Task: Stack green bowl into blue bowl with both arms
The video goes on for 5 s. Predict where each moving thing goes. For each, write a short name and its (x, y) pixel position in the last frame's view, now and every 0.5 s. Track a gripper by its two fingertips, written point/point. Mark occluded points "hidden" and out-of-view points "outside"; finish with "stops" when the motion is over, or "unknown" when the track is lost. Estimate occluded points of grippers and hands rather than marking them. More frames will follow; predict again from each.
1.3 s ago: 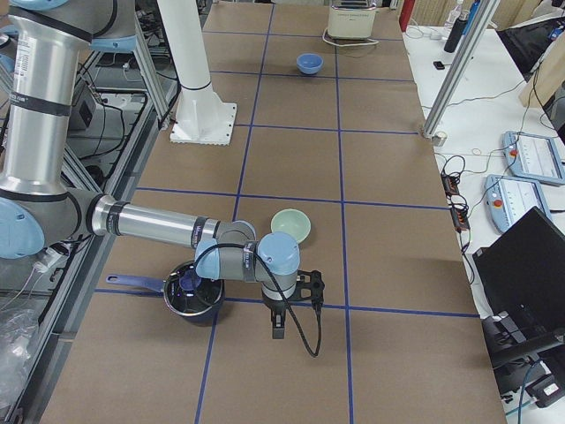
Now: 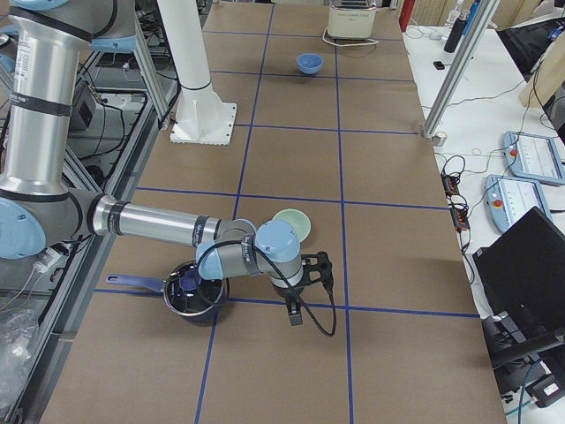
blue bowl: (310, 64) (310, 64) (310, 64) (310, 64) (310, 65) (312, 67) (316, 81) (311, 104) (308, 117) stops
robot's left gripper: outside outside (327, 21)/(321, 27) (320, 43)/(316, 52) (314, 55)/(311, 61) (314, 59)/(314, 59) (318, 75)/(318, 75) (312, 101)/(311, 101) (311, 112)/(311, 112) (309, 112)/(308, 115) (317, 90)/(311, 98)
robot's right gripper: (294, 285)/(300, 316) (314, 262)/(322, 291) (322, 237)/(329, 263) (322, 233)/(329, 258) stops

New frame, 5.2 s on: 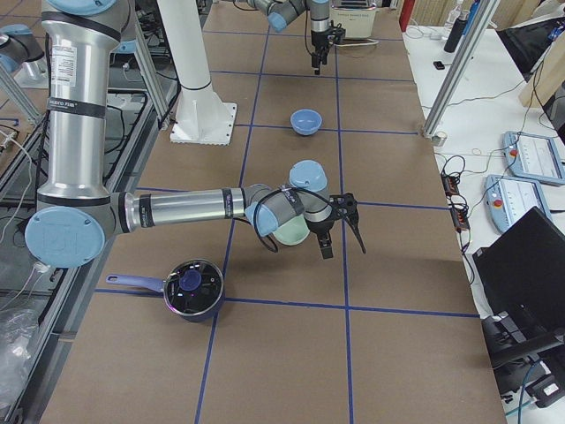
green bowl: (290, 227) (290, 227) (290, 227) (290, 227) (290, 227) (291, 226) (293, 224) (295, 222) (319, 171) (328, 120) (320, 119)
robot's left gripper: (322, 66)/(316, 76) (341, 13)/(331, 21) outside outside outside outside outside outside stops
robot's right gripper: (324, 231)/(329, 256) (322, 227)/(326, 252) (319, 215)/(323, 239) (313, 212)/(317, 235) (298, 223)/(303, 244) (295, 235)/(298, 250) (296, 241)/(297, 242) (308, 224)/(308, 225) (334, 172)/(334, 173) (323, 126)/(323, 127) (306, 114)/(306, 114)

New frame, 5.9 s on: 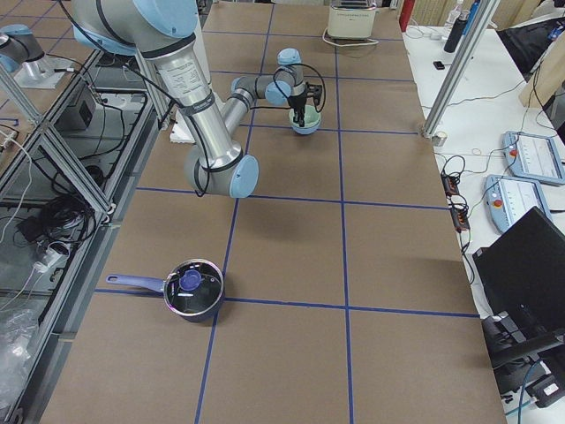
robot's right gripper: (302, 126)/(302, 126) (302, 126)/(302, 127) (302, 127)/(302, 127) (302, 127)/(302, 128) (305, 122)/(303, 130) (325, 124)/(323, 140) (348, 158)/(351, 177) (336, 230)/(340, 255) (298, 286)/(298, 318) (292, 299)/(292, 331) (291, 300)/(291, 332)

